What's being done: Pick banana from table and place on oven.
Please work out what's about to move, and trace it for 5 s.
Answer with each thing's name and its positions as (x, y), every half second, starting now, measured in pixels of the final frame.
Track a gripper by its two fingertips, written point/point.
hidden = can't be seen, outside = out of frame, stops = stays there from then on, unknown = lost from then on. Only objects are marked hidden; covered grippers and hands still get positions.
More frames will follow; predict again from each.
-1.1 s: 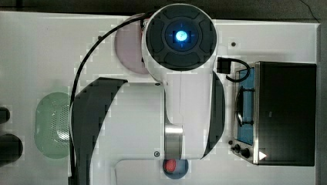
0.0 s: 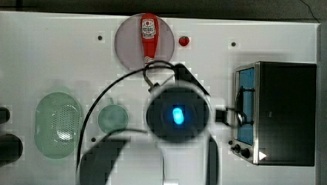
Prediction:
gripper: (183, 122)/(162, 97) (174, 124)/(158, 107) (170, 116)/(157, 98) (164, 119)/(153, 103) (160, 115)/(155, 107) (164, 109)/(159, 103) (173, 100)/(167, 91) (215, 89)/(209, 76) (275, 123)/(271, 113) (305, 131)/(296, 119) (305, 126)/(282, 107)

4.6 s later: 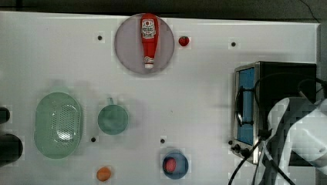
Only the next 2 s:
gripper: (307, 130)/(293, 115) (310, 123)/(285, 104) (303, 134)/(275, 110) (223, 99)/(200, 70) (167, 113)/(145, 87)

